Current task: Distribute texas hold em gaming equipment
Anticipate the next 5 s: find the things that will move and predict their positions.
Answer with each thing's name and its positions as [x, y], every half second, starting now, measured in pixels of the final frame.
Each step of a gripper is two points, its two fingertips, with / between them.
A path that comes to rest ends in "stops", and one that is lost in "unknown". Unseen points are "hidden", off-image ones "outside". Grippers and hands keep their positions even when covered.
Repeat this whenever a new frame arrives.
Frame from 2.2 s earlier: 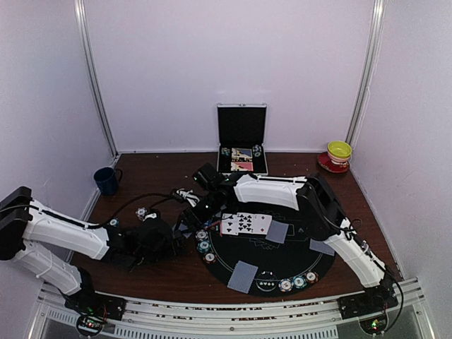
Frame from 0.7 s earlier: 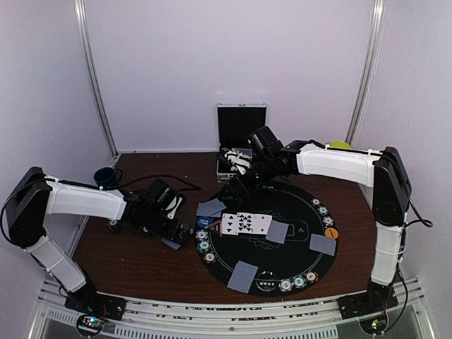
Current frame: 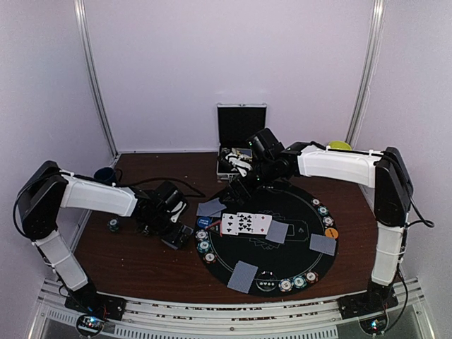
deck of blue-backed cards: [176, 238] [174, 239] [174, 239] [171, 238] [178, 238] [188, 239] [194, 240] [195, 241] [204, 233] [217, 226] [222, 224]
blue-backed playing card: [176, 238] [174, 239] [174, 239] [171, 238] [178, 238] [188, 239] [194, 240] [195, 241] [204, 233] [217, 225] [222, 223]
left gripper: [181, 244]/[189, 233] [179, 242]/[186, 232] [178, 241]/[185, 232] [173, 240]/[180, 231] [180, 242]/[186, 233] [189, 243]/[196, 235] [195, 245]/[201, 236] [197, 247]/[202, 238] [205, 243]/[206, 232] [216, 237]/[214, 226] [220, 234]/[218, 224]
right gripper: [220, 198]/[231, 205] [220, 198]/[231, 205] [219, 199]/[229, 205] [214, 211]/[224, 215] [208, 212]/[218, 216] [204, 216]/[213, 219] [203, 225]/[211, 228] [202, 227]/[210, 231] [206, 222]/[214, 226] [217, 214]/[225, 219] [223, 212]/[230, 218]

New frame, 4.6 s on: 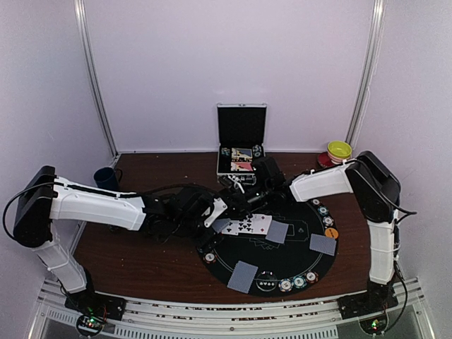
deck of blue-backed cards: [220, 225] [223, 223] [228, 225] [229, 227] stops
blue-backed playing card: [220, 225] [223, 223] [228, 225] stops
left gripper: [218, 236]/[215, 226] [220, 233]/[219, 223] [224, 233]/[223, 224] stops
right gripper: [220, 213]/[227, 218] [224, 212]/[231, 218] [229, 210]/[236, 216] [231, 212]/[237, 217] [229, 215]/[235, 220] [226, 218]/[230, 224] [223, 221]/[226, 227] [226, 221]/[228, 226] [229, 222]/[231, 225] [232, 221]/[233, 223] [234, 219]/[236, 222]

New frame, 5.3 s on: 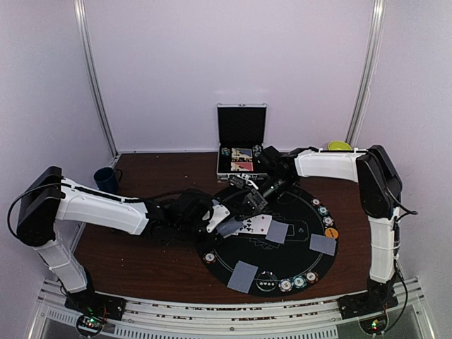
deck of blue-backed cards: [226, 229] [226, 229] [226, 229] [226, 229] [226, 229] [226, 229] [226, 229] [225, 228] [221, 225] [219, 222] [219, 221]
blue-backed playing card: [230, 227] [234, 223] [250, 215] [276, 221] [292, 230] stops
blue-backed playing card: hidden hidden [226, 228] [226, 228] [226, 228] [226, 228] [226, 228] [225, 227] [221, 224] [219, 221] [219, 220]
left gripper: [222, 237]/[222, 227] [222, 237]/[222, 227] [222, 237]/[222, 227] [222, 237]/[222, 227] [222, 237]/[222, 227] [222, 237]/[222, 227] [222, 237]/[222, 227] [221, 236]/[221, 227] [218, 233]/[218, 223] [215, 230]/[215, 220] [215, 229]/[215, 219]
right gripper: [236, 218]/[237, 220] [240, 214]/[241, 216] [257, 207]/[259, 209] [284, 212]/[286, 214] [297, 220]/[299, 221] [299, 218]/[302, 220] [295, 214]/[302, 216] [288, 214]/[298, 216] [275, 233]/[286, 237] [270, 239]/[280, 242] [272, 240]/[282, 243]

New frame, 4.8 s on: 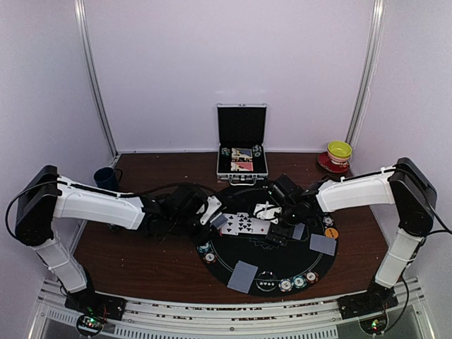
deck of blue-backed cards: [219, 221] [218, 220] [218, 219] [218, 218] [221, 211] [233, 209] [248, 211] [253, 213] [254, 214] [256, 217] [251, 221]
blue-backed playing card: [219, 220] [218, 219] [218, 218] [218, 217] [221, 211] [233, 209] [248, 210] [253, 212] [254, 214] [257, 217] [259, 221]
left gripper: [215, 230]/[215, 220] [215, 229]/[215, 218] [215, 228]/[214, 217] [215, 227]/[214, 216] [219, 222]/[217, 210] [230, 220]/[229, 208] [245, 221]/[244, 209] [250, 223]/[249, 211] [251, 226]/[250, 213] [252, 228]/[251, 216] [252, 232]/[248, 220]
right gripper: [270, 240]/[280, 244] [275, 239]/[287, 242] [278, 233]/[290, 237] [281, 228]/[294, 233] [284, 223]/[296, 229] [285, 203]/[294, 210] [274, 194]/[279, 201] [260, 207]/[263, 213] [251, 214]/[255, 220] [251, 217]/[253, 220] [254, 221]/[256, 223]

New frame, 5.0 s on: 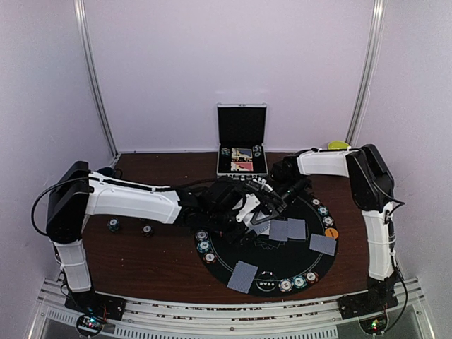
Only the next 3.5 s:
deck of blue-backed cards: [254, 222] [218, 208] hidden hidden hidden hidden hidden hidden
blue-backed playing card: [258, 222] [268, 208] [270, 201] [269, 191] [271, 185] [274, 186] stops
left gripper: [254, 233]/[251, 220] [225, 221]/[217, 212] [207, 220]/[202, 214] [191, 221]/[190, 215] [177, 224]/[178, 215] [168, 224]/[168, 215] [161, 224]/[161, 214] [157, 224]/[156, 214]
right gripper: [253, 222]/[254, 224] [269, 205]/[271, 207] [271, 197]/[273, 199] [270, 188]/[272, 190] [272, 183]/[274, 185] [290, 172]/[294, 179] [319, 153]/[326, 167] [338, 141]/[346, 160]

